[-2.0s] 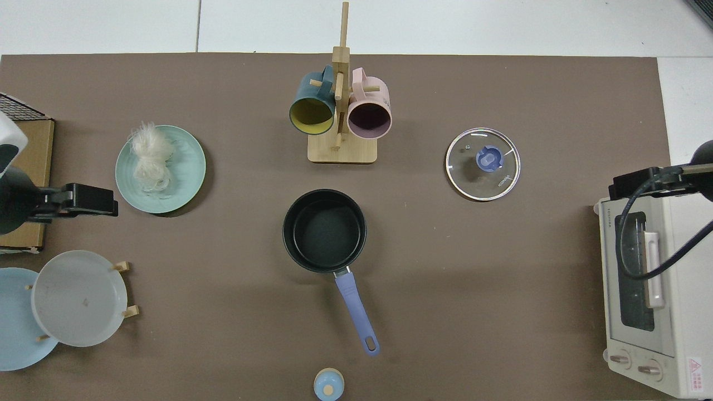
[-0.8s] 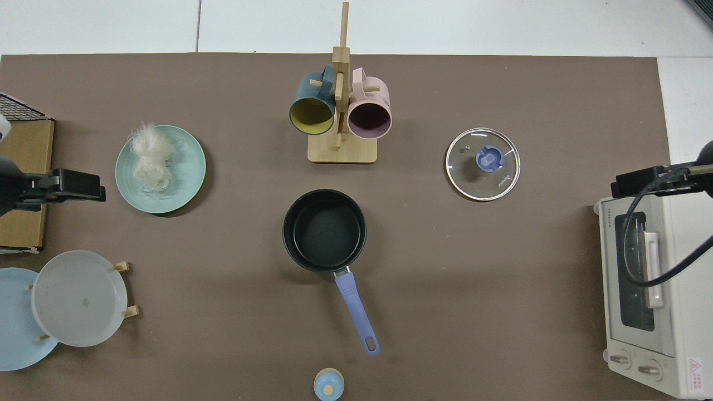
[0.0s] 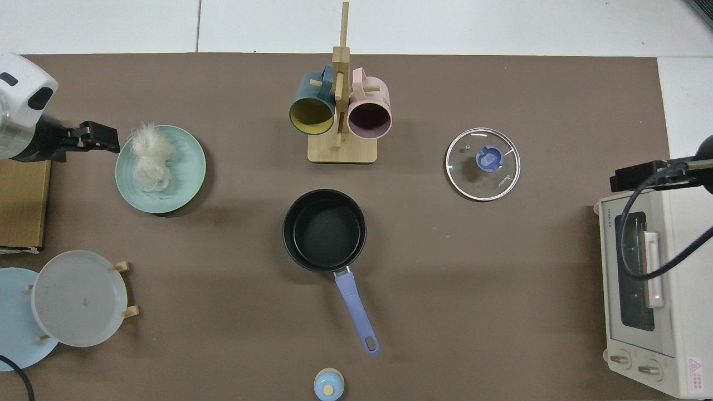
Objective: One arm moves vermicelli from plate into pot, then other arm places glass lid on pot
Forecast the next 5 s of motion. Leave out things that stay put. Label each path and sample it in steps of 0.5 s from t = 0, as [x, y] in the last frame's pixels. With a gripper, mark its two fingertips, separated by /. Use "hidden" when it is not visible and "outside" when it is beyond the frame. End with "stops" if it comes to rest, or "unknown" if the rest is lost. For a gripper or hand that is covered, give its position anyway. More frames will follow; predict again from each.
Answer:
white vermicelli bundle: [150, 160] [151, 161] [155, 163] [155, 163] [148, 157] [158, 182] [266, 221] [306, 230] [316, 232] stops
glass lid with blue knob: [482, 164] [482, 164] [482, 164] [482, 164] [482, 164] [482, 164] [485, 161] [498, 146] [514, 150] [517, 154] [521, 182]
robot's left gripper: [131, 142]/[86, 152] [153, 146]/[112, 155] [172, 148]/[134, 159] [171, 154]/[147, 161] [164, 152]/[145, 157] [170, 162]/[147, 169] [285, 206]/[263, 210] [325, 217]/[304, 220] [331, 223]/[313, 226] [334, 227]/[316, 230] [340, 216]/[300, 225]
robot's right gripper: [636, 155]/[580, 158] [563, 125]/[516, 128] [514, 130]/[474, 132] [504, 156]/[467, 157] [504, 159]/[467, 161] [505, 164]/[473, 167] [497, 165]/[479, 167] [514, 149]/[494, 151] [533, 157]/[512, 159] [538, 175]/[517, 177] [538, 211]/[516, 213]

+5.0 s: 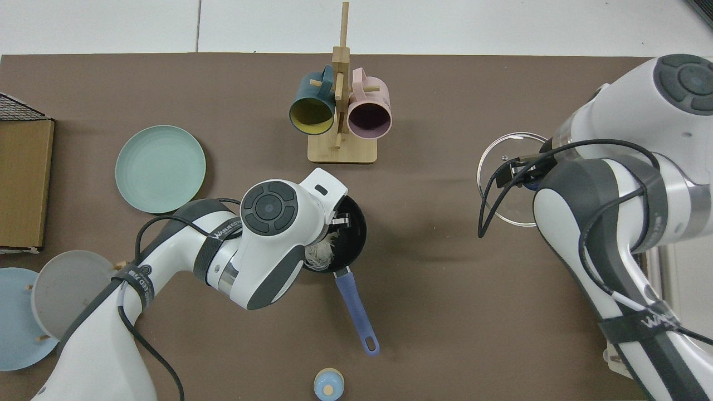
glass lid with blue knob: [524, 179] [472, 213] [390, 227] [328, 230] [319, 228] [319, 227] [321, 228] stops
robot's left gripper: [342, 218]/[302, 227] [275, 189]/[227, 200] [145, 195]/[88, 202] [114, 200]/[56, 205] [130, 199]/[71, 202] [122, 198]/[63, 203] stops
robot's right gripper: [538, 208]/[517, 211] [484, 218]/[462, 218] [404, 236]/[382, 233] [339, 230]/[318, 226] [330, 227]/[310, 221] [330, 229]/[311, 224] [331, 231]/[312, 226] [335, 236]/[316, 231] [345, 236]/[309, 227] [352, 231]/[309, 221] [388, 211]/[334, 202]

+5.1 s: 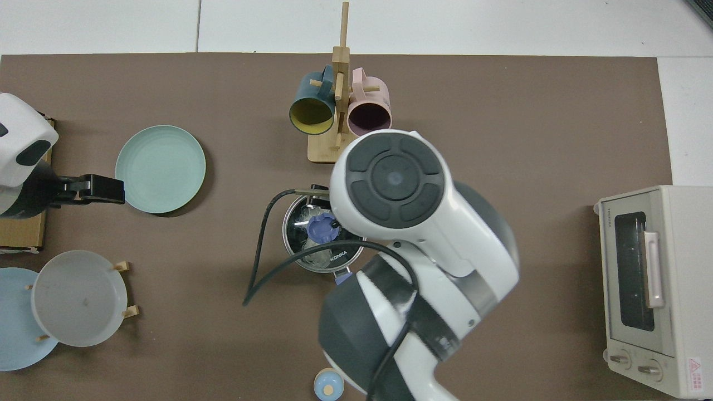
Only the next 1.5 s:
robot's right gripper: [419, 199]/[364, 190] [598, 160]/[538, 158] [692, 180]/[630, 177] [710, 189]/[648, 185]

